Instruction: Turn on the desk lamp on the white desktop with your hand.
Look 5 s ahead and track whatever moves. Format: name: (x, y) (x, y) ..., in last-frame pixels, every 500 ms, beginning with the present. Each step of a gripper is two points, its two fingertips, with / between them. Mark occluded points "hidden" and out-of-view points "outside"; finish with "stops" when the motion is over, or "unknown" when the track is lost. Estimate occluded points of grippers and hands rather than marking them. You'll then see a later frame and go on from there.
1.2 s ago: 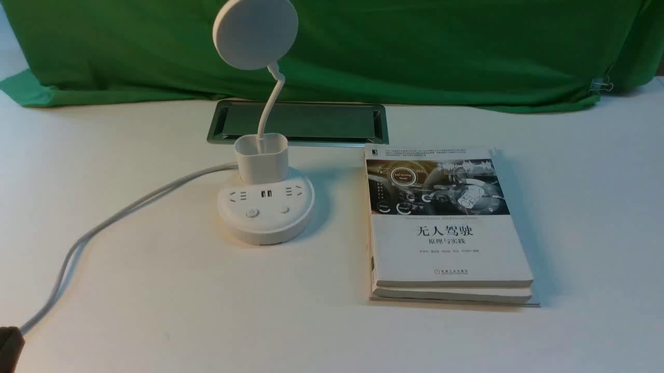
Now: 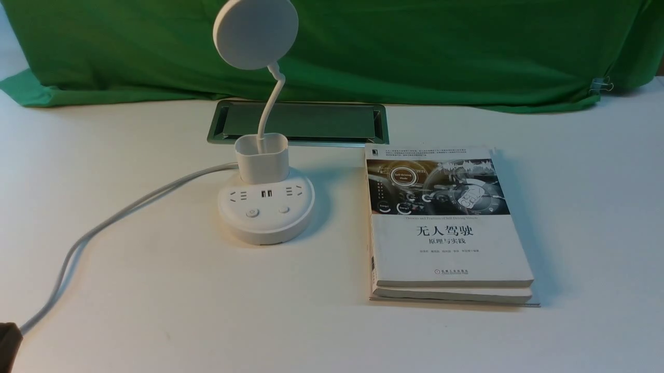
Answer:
robot's left gripper: outside outside outside (139, 253)/(141, 254) (263, 280)/(264, 280) (291, 201)/(293, 201) (289, 197)/(291, 197) (289, 203)/(291, 203) (289, 206)/(290, 207) (289, 189)/(290, 189) (314, 246)/(316, 247)

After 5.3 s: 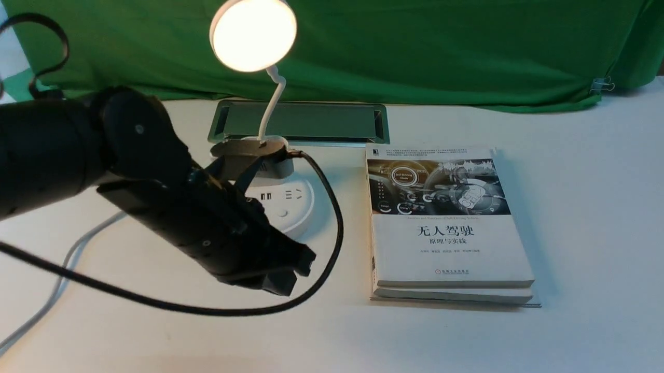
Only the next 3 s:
robot's left gripper: (286, 284)/(288, 285) (161, 145)/(164, 146) (121, 295)/(123, 296) (32, 254)/(35, 255) outside/(2, 336) (3, 340)/(8, 340) outside

